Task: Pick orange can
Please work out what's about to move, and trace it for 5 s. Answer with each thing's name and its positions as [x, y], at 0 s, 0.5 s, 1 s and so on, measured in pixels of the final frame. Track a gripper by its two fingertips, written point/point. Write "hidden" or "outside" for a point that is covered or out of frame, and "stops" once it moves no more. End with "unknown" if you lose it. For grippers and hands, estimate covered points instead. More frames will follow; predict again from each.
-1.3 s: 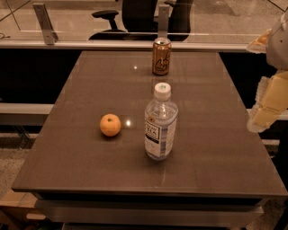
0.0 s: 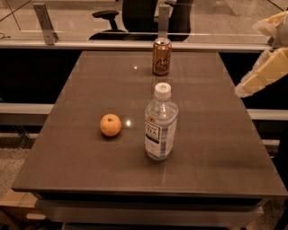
robot gripper: [238, 92]/[255, 27] [225, 80]/[245, 28] [217, 75]/[237, 31] [206, 72]/[230, 30] [195, 68]/[223, 29] [185, 65]/[215, 29] [175, 63]/[203, 31] [164, 61]/[190, 33] [159, 62]/[183, 37] [155, 63]/[179, 41] [154, 61]/[174, 43]

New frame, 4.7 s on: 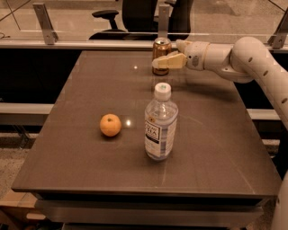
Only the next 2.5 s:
orange can: [162, 57] [161, 57] [160, 57] [160, 56] [162, 54] [168, 48]
robot gripper: [154, 64]/[177, 43] [153, 60]/[172, 43] [153, 57]/[167, 44] [153, 53]/[164, 43] [154, 51]/[166, 40] [161, 46]/[173, 34]

